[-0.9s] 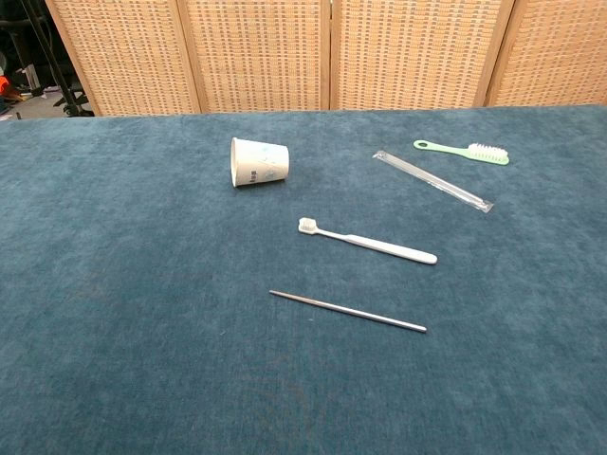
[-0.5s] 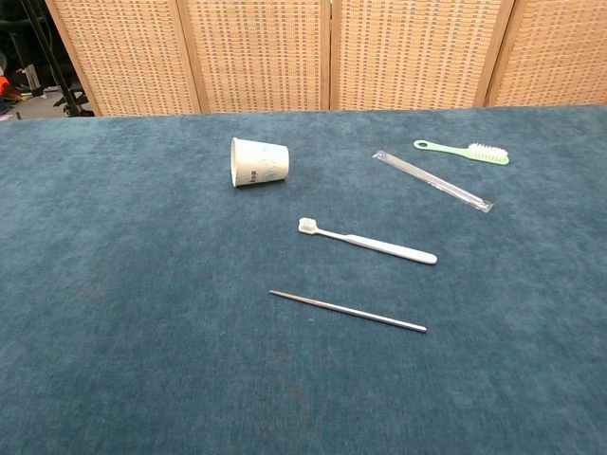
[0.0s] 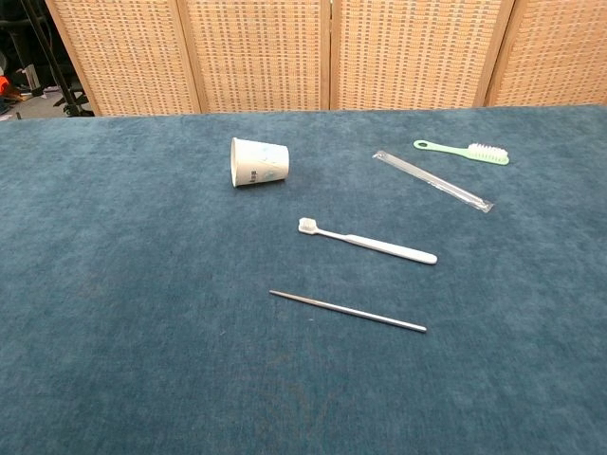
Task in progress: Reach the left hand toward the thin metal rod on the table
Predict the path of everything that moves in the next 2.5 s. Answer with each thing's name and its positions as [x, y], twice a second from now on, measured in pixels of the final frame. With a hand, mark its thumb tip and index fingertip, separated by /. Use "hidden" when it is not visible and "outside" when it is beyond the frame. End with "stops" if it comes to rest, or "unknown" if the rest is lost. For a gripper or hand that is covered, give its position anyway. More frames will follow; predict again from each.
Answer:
five-fingered robot hand: outside [55, 173]/[158, 129] [124, 197]/[220, 172] [201, 240]/[284, 234] [231, 295]/[292, 287] [252, 301]/[307, 292]

